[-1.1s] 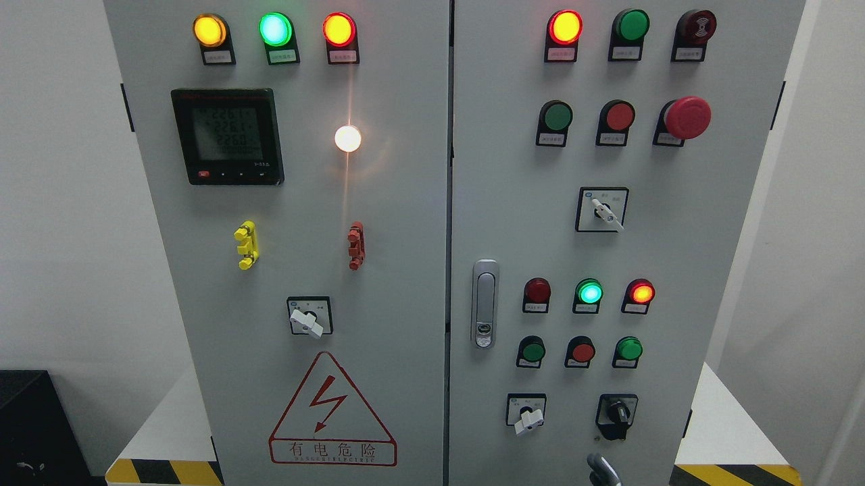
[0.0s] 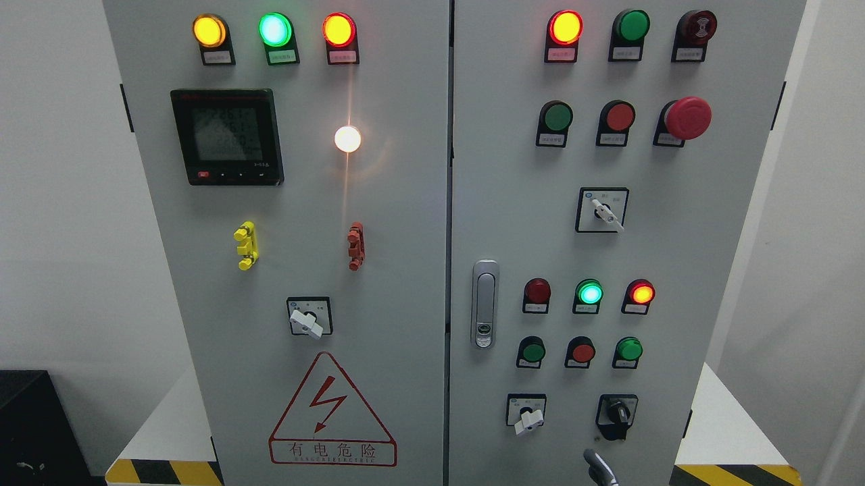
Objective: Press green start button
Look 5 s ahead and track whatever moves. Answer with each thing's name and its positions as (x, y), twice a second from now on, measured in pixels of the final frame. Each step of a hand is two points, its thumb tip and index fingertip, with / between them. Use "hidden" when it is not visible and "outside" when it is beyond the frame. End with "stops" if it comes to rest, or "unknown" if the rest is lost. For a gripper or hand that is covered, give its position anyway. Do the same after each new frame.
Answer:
robot hand: (568, 485)/(587, 452) (562, 485)/(597, 439) (554, 485)/(591, 428) (545, 485)/(585, 409) (534, 479)/(576, 390) (524, 459)/(563, 375) (514, 442)/(549, 361) (500, 437)/(534, 355) stops

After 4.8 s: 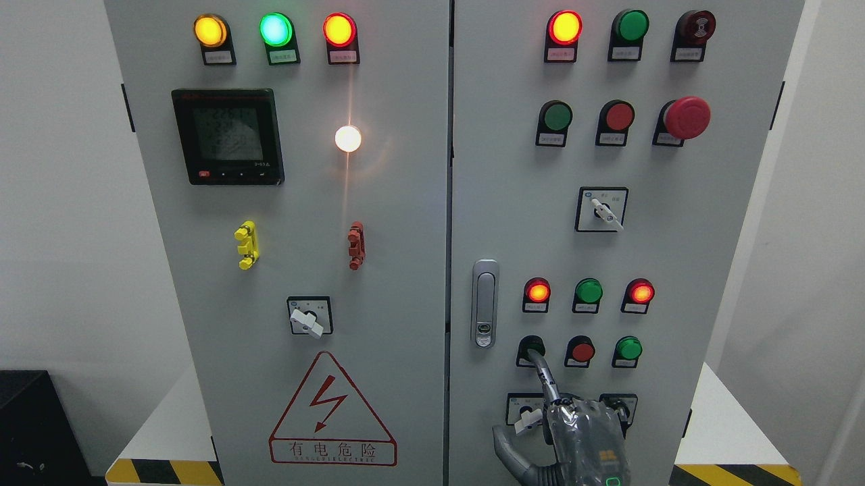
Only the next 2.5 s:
robot hand: (496, 429)/(530, 351) (508, 437)/(549, 360) (519, 444)/(568, 368) (540, 465)/(587, 384) (578, 475)/(589, 395) (591, 474)/(593, 394)

